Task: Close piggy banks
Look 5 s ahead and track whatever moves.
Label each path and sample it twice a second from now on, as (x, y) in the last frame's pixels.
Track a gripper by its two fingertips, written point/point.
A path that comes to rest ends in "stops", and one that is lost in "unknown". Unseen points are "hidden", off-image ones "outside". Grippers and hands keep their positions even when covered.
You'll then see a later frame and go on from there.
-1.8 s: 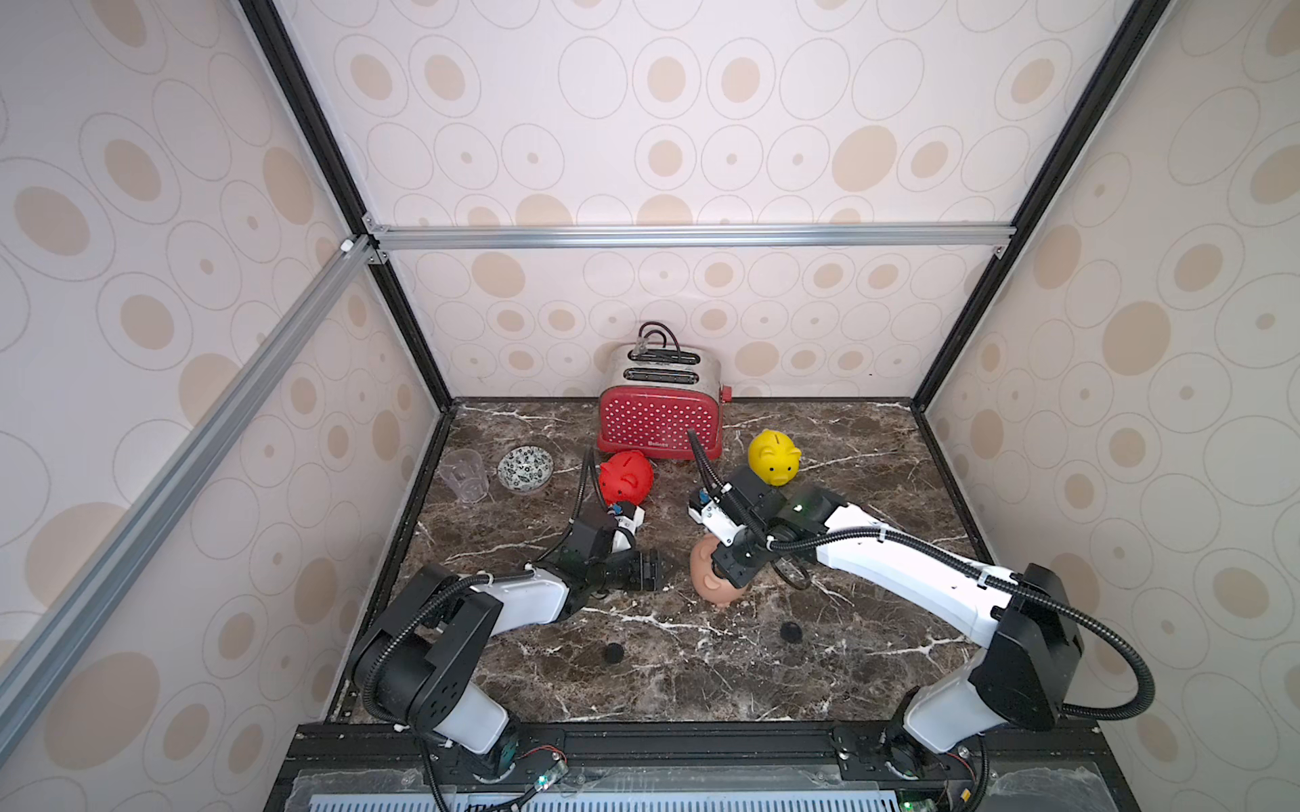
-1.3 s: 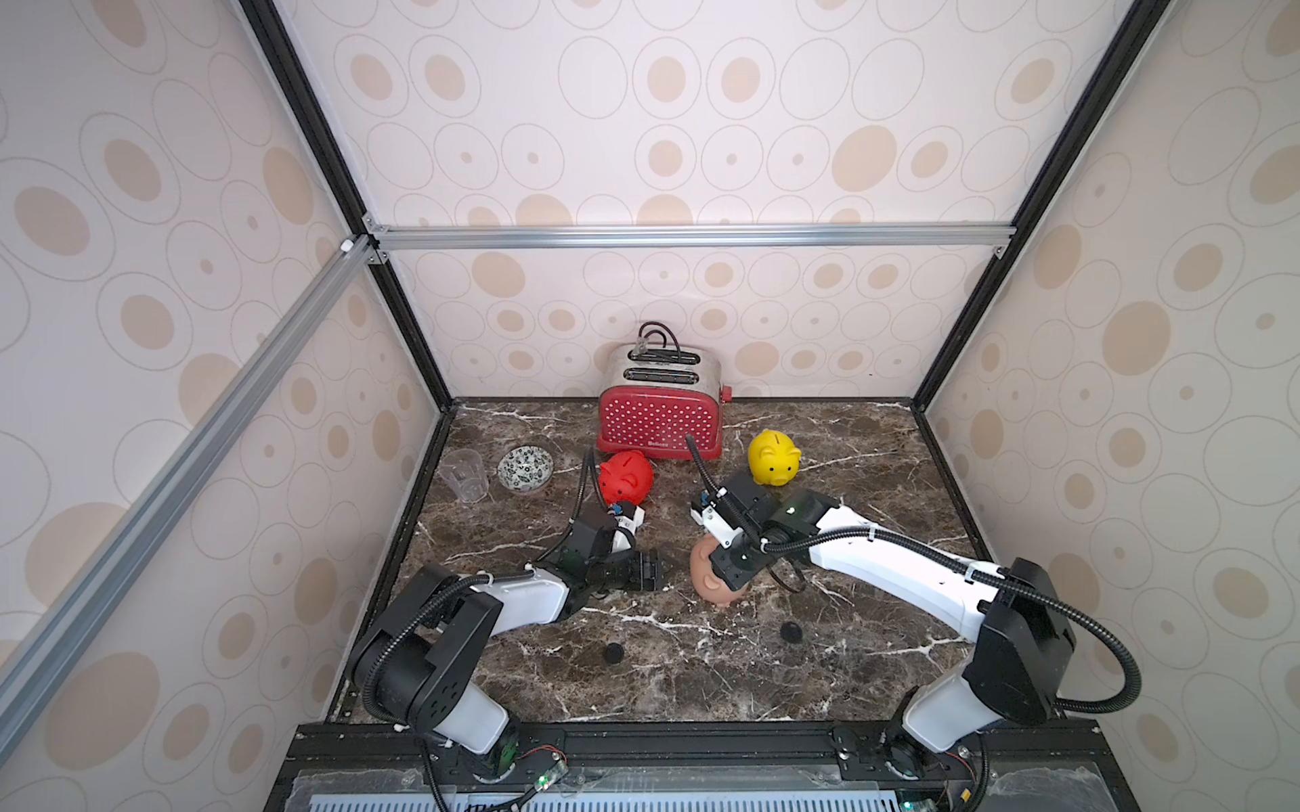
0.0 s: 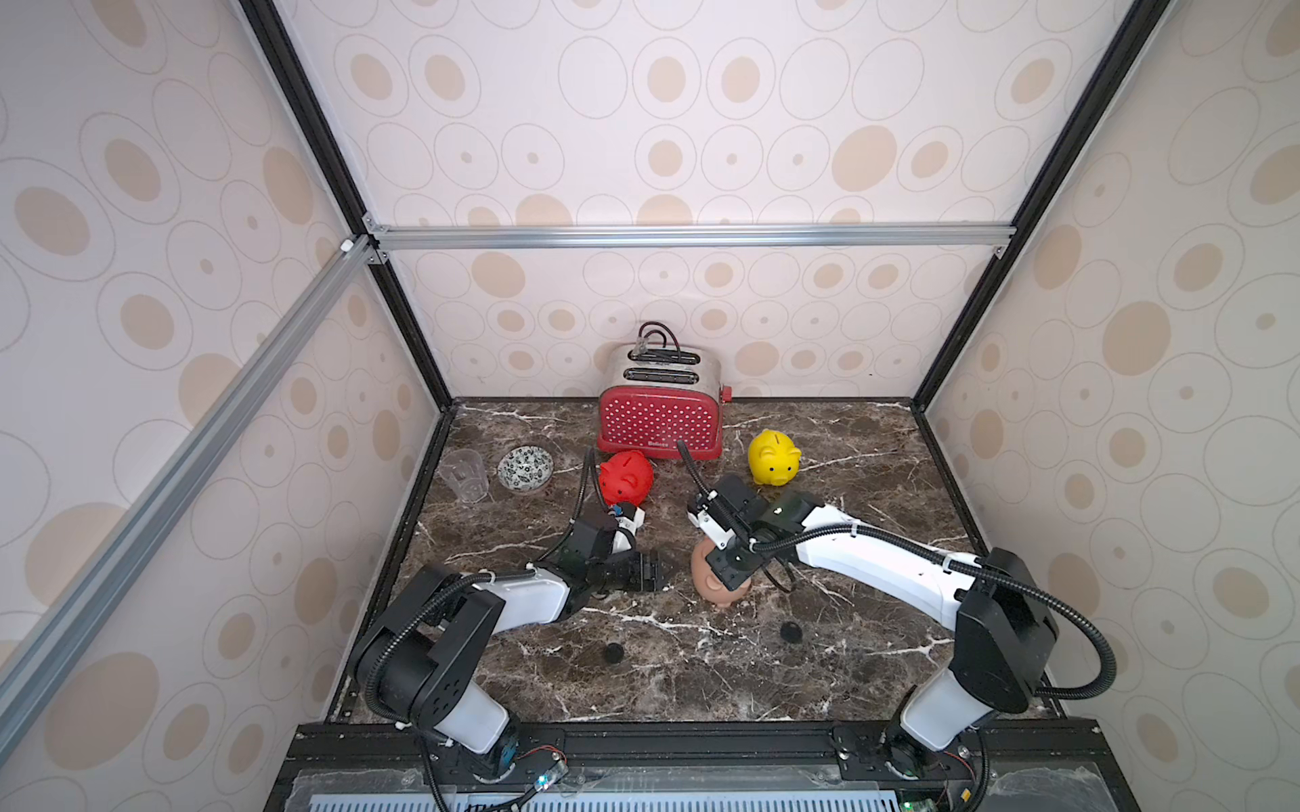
robot's left gripper: (645, 566)/(676, 567) (645, 566)/(676, 567) (645, 566)/(676, 567) (645, 567)/(676, 568) (645, 567)/(676, 568) (646, 568)/(676, 568) (646, 568)/(677, 568) (646, 568)/(676, 569) (646, 568)/(677, 569) (649, 542)/(681, 543) (663, 542)/(691, 538)

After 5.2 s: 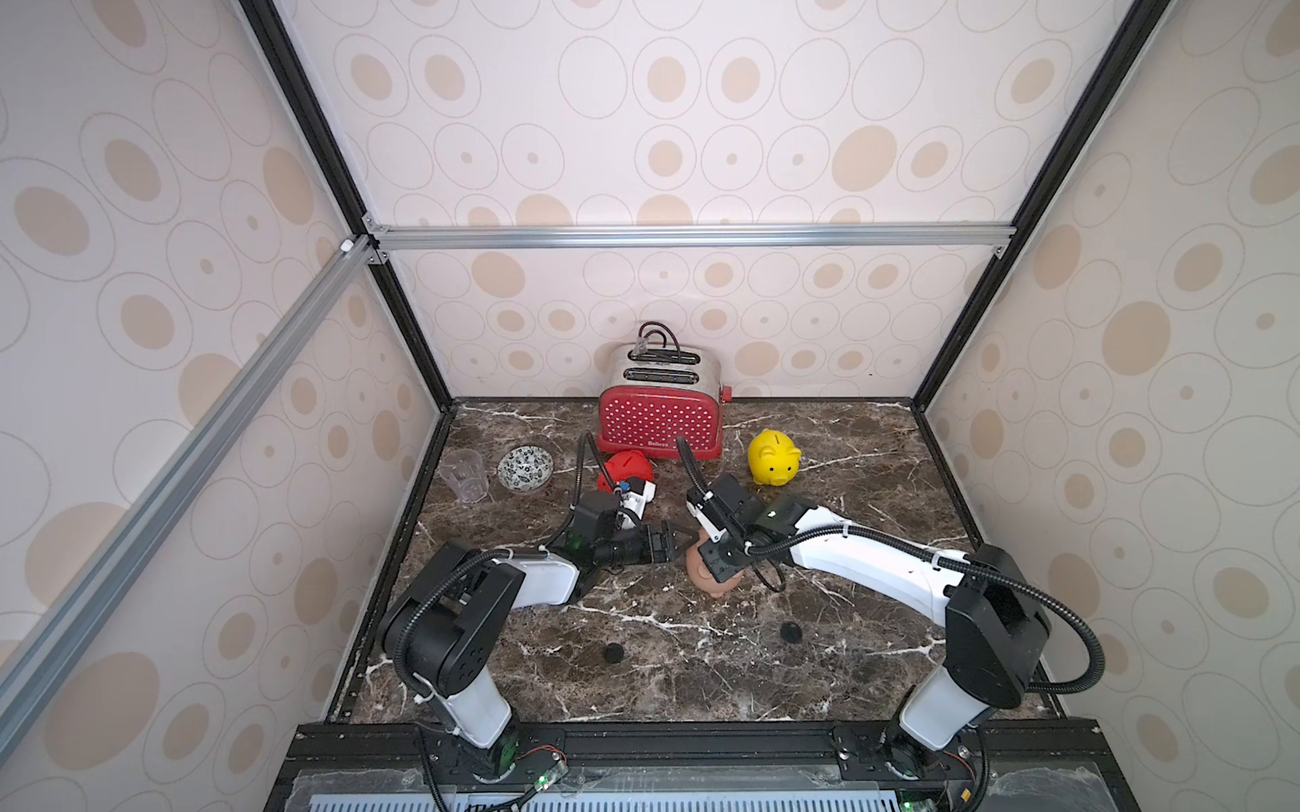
robot's left gripper: (670, 539)/(696, 535) (684, 536)/(706, 530) (692, 540)/(713, 535) (695, 543)/(715, 538) (696, 539)/(715, 534) (697, 540)/(716, 535) (698, 545)/(717, 539) stops

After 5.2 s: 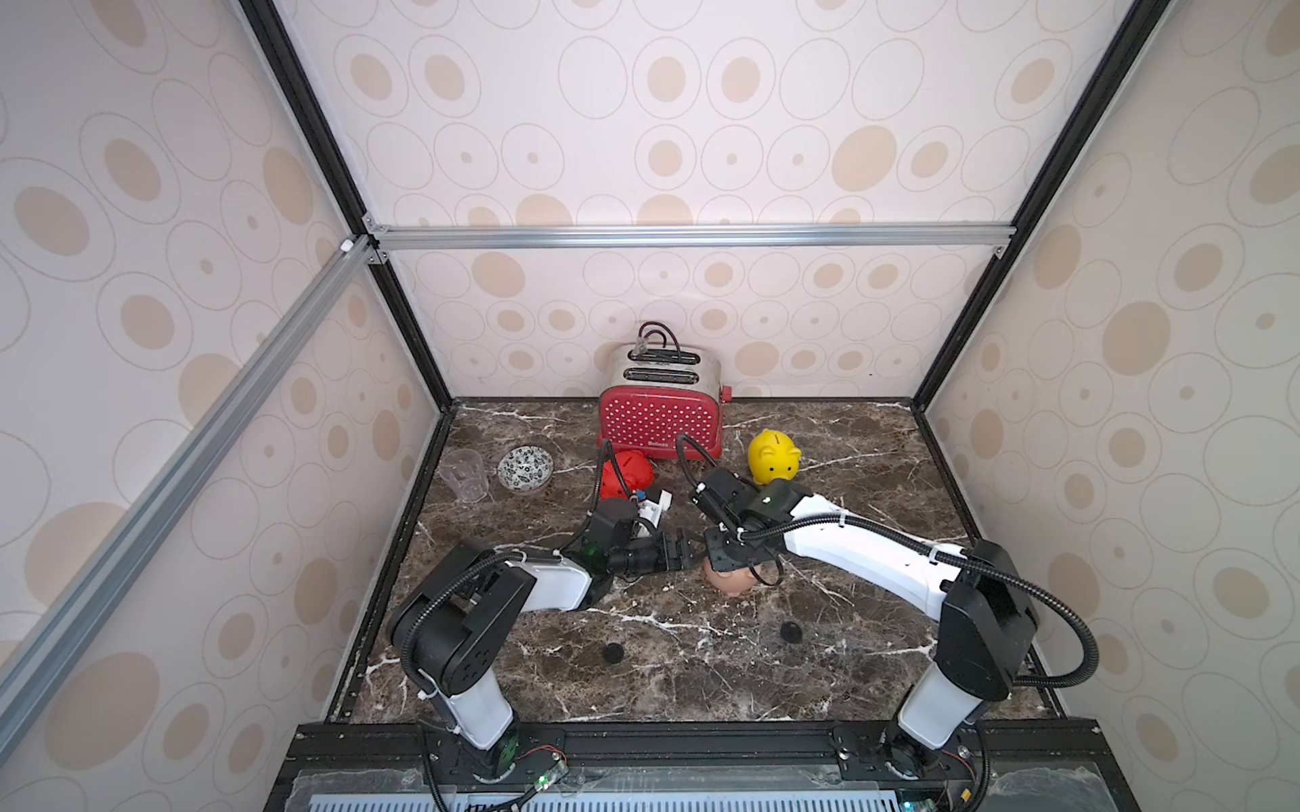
pink piggy bank: (729, 562) (730, 561) (731, 557) (728, 552) (725, 544) (711, 523) stops
robot's left gripper: (689, 553)/(714, 548) (683, 550)/(710, 546) (646, 555)/(681, 550) (612, 555)/(654, 550) (604, 561)/(647, 556) (599, 563)/(642, 558) (584, 564)/(629, 558) (562, 510)/(604, 495) (566, 479)/(599, 461) (580, 466)/(610, 449) (589, 465)/(616, 448)
robot's right gripper: (724, 556)/(734, 554) (720, 549)/(756, 541) (729, 583)/(781, 571) (718, 598)/(770, 588) (712, 582)/(763, 572) (695, 553)/(742, 543) (695, 540)/(744, 532) (674, 500)/(723, 495) (622, 460)/(668, 462) (623, 446)/(662, 453) (618, 452)/(655, 462)

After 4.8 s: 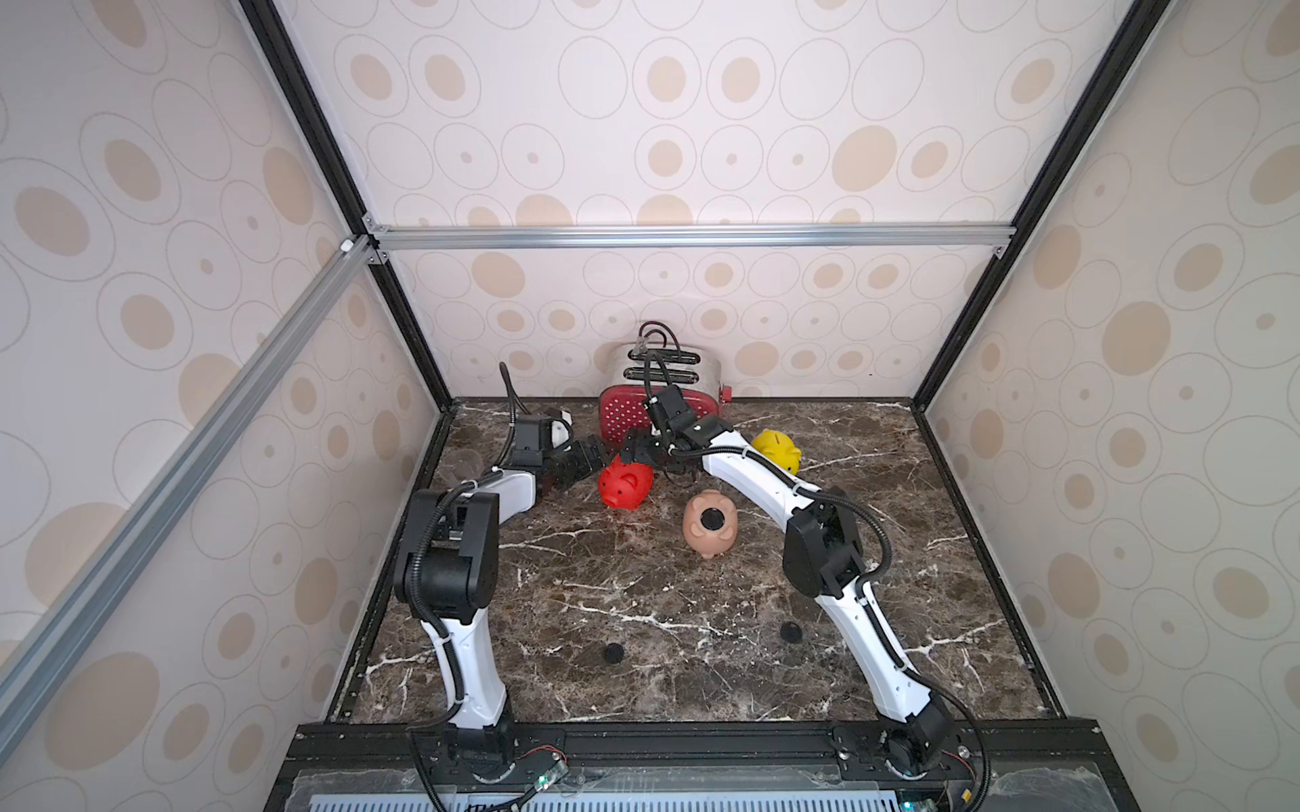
red piggy bank: (626, 479) (622, 487) (619, 501) (613, 526) (613, 559) stops
robot's left gripper: (588, 465)/(616, 448) (589, 467)/(614, 450) (588, 484)/(613, 467) (582, 510)/(607, 491) (577, 548)/(605, 529) (575, 580)/(605, 561) (562, 583)/(596, 563) (566, 532)/(600, 515) (575, 538)/(607, 523) (575, 556)/(607, 539) (580, 565)/(610, 547)
robot's right gripper: (621, 451)/(659, 460) (613, 456)/(648, 467) (607, 471)/(643, 483) (600, 496)/(636, 507) (600, 527)/(637, 536) (594, 538)/(631, 546) (600, 524)/(646, 527) (638, 559)/(685, 558) (635, 582)/(673, 581) (623, 566)/(660, 566) (625, 549)/(667, 549)

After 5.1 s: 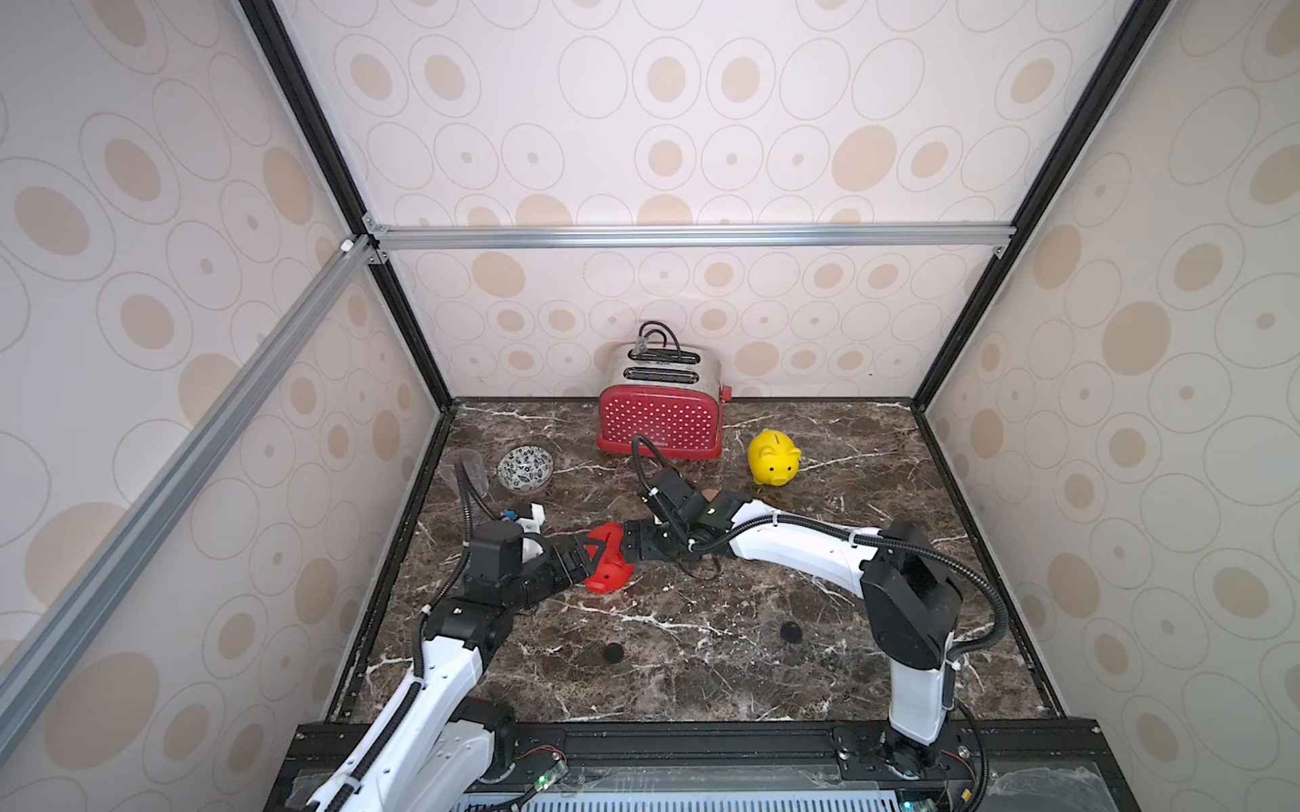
robot's left gripper: (569, 563)/(603, 545) (560, 539)/(594, 519) (574, 534)/(601, 517) (575, 552)/(601, 535) (566, 572)/(595, 553) stops
robot's right gripper: (621, 548)/(667, 549) (610, 536)/(653, 540) (604, 528)/(637, 534) (599, 540)/(630, 546) (605, 549)/(650, 556) (626, 573)/(665, 586) (612, 569)/(640, 586) (606, 566)/(626, 586) (603, 563)/(619, 587) stops

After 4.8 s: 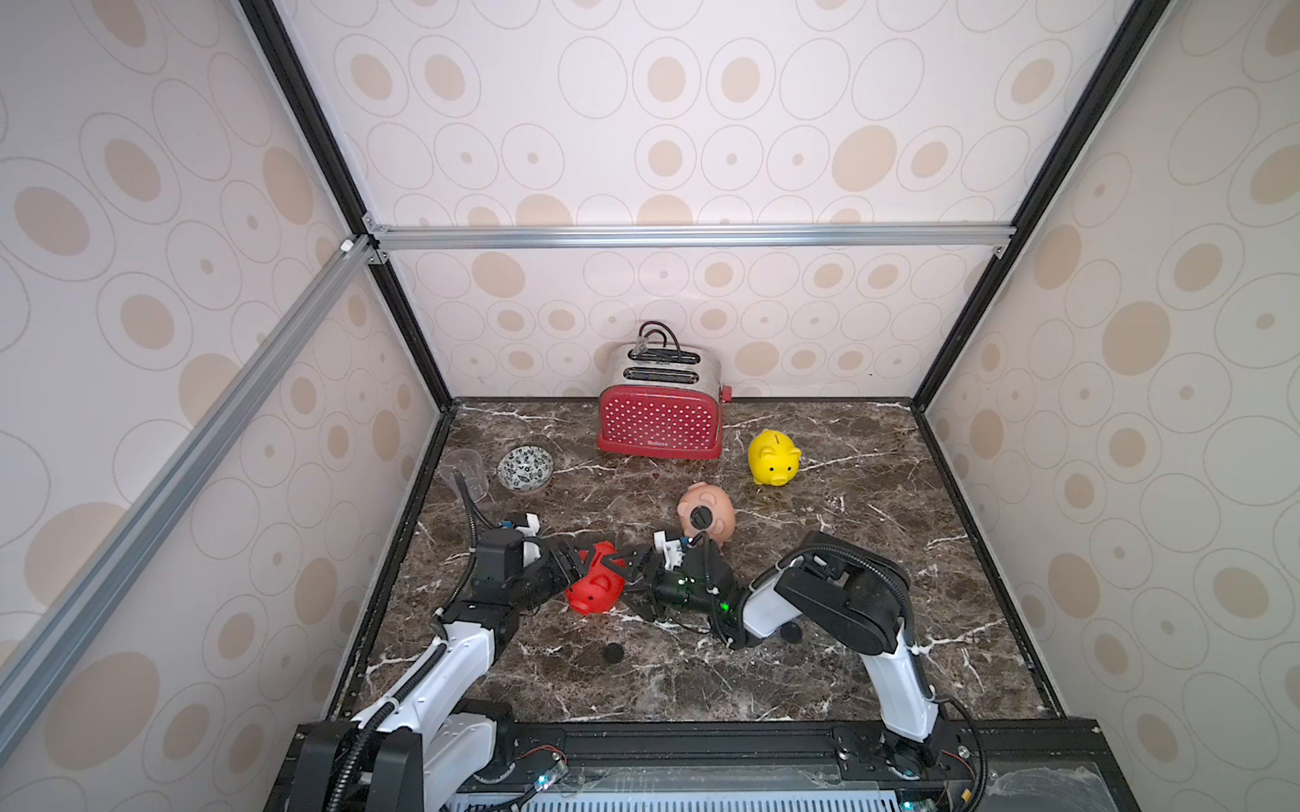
robot's right gripper: (601, 561)/(614, 593) (604, 562)/(617, 593) (606, 558)/(617, 587) (608, 567)/(622, 594) (606, 571)/(620, 598) (599, 568)/(611, 596) (597, 567)/(611, 596) (601, 568)/(614, 598) (606, 567)/(618, 597) (609, 556)/(619, 582) (609, 587)/(627, 612)

